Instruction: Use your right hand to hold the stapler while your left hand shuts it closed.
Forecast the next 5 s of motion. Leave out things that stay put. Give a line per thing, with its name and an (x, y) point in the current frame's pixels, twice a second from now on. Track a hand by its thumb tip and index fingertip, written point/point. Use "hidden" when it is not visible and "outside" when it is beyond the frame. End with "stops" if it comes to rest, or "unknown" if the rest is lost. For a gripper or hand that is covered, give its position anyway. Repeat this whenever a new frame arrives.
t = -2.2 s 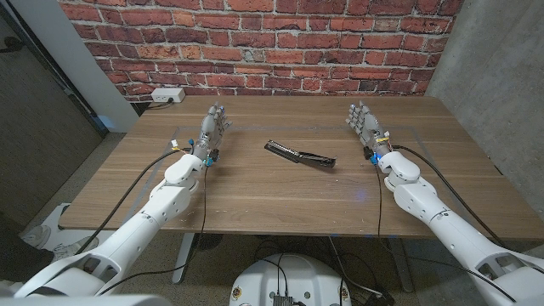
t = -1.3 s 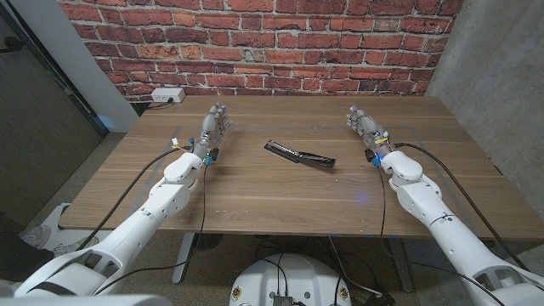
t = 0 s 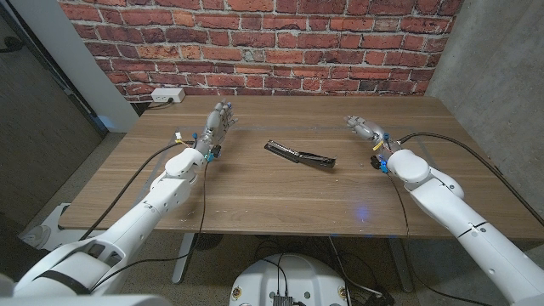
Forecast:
right robot hand: (347, 123)/(346, 118) (340, 130)/(341, 123) (333, 136)/(336, 128) (327, 142)/(331, 133) (320, 145)/(327, 135) (316, 149)/(325, 136) (314, 155)/(324, 139) (313, 162)/(324, 143) (316, 166)/(325, 147) (318, 166)/(326, 150) (321, 167)/(326, 152)

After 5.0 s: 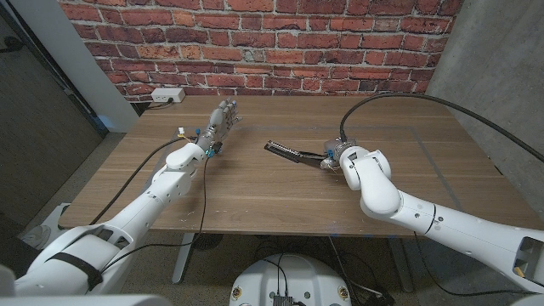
black stapler: (300, 156) (300, 156) (303, 152) (307, 147) (308, 146) (310, 146) (315, 143) (320, 139) (320, 132) (319, 125) (316, 120)
left robot hand: (230, 99)/(235, 102) (229, 99)/(234, 102) (229, 99)/(234, 103) (230, 99)/(235, 103) (232, 98)/(238, 102) (234, 96)/(240, 101) (237, 95)/(243, 100) (241, 95)/(246, 99) (252, 98)/(258, 99) (266, 98)/(269, 97) (278, 101)/(277, 96)
right robot hand: (321, 167)/(326, 152) (323, 165)/(327, 153) (323, 163)/(328, 151) (321, 159)/(328, 148) (320, 157)/(330, 147) (322, 155)/(333, 146) (328, 150)/(340, 143) (336, 144)/(347, 139) (340, 139)/(349, 135) (342, 133)/(350, 131) (341, 129)/(350, 127)

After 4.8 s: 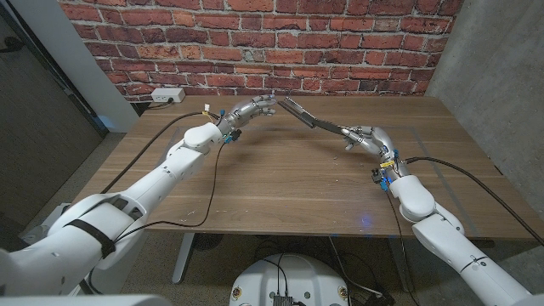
left robot hand: (275, 100)/(274, 95) (282, 103)/(281, 96) (286, 104)/(285, 97) (289, 104)/(290, 98) (289, 104)/(292, 98) (291, 107)/(294, 102) (295, 114)/(298, 110) (299, 117)/(303, 113) (304, 116)/(308, 112) (312, 112)/(317, 108) (323, 107)/(328, 104)
right robot hand: (342, 130)/(350, 128) (340, 127)/(348, 124) (339, 125)/(347, 123) (339, 123)/(347, 121) (342, 120)/(350, 119) (343, 120)/(351, 118) (342, 121)/(350, 119) (340, 123)/(348, 120) (336, 126)/(345, 122) (331, 127)/(340, 123) (326, 125)/(335, 122)

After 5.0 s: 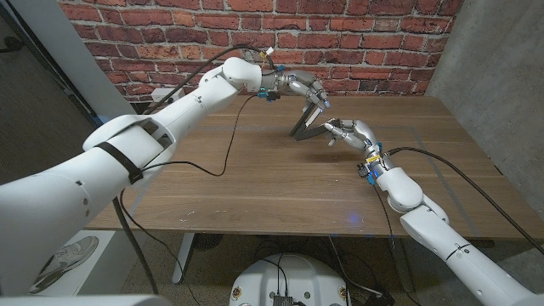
black stapler: (314, 124) (314, 122) (315, 119) (315, 119) (314, 118) (313, 118) (314, 115) (316, 113) (317, 110) (319, 106) (319, 105)
left robot hand: (323, 107)/(328, 104) (331, 108)/(336, 106) (334, 106)/(339, 104) (332, 94)/(338, 90) (331, 82)/(337, 77) (329, 71)/(337, 63) (316, 69)/(324, 60) (302, 67)/(311, 58) (290, 66)/(298, 57) (278, 68)/(287, 61) (271, 70)/(280, 63)
right robot hand: (326, 125)/(335, 122) (324, 117)/(335, 116) (323, 114)/(335, 112) (321, 113)/(333, 111) (320, 112)/(331, 110) (318, 111)/(330, 109) (320, 109)/(332, 106) (323, 107)/(333, 103) (325, 104)/(335, 101) (327, 101)/(337, 98) (326, 99)/(337, 98)

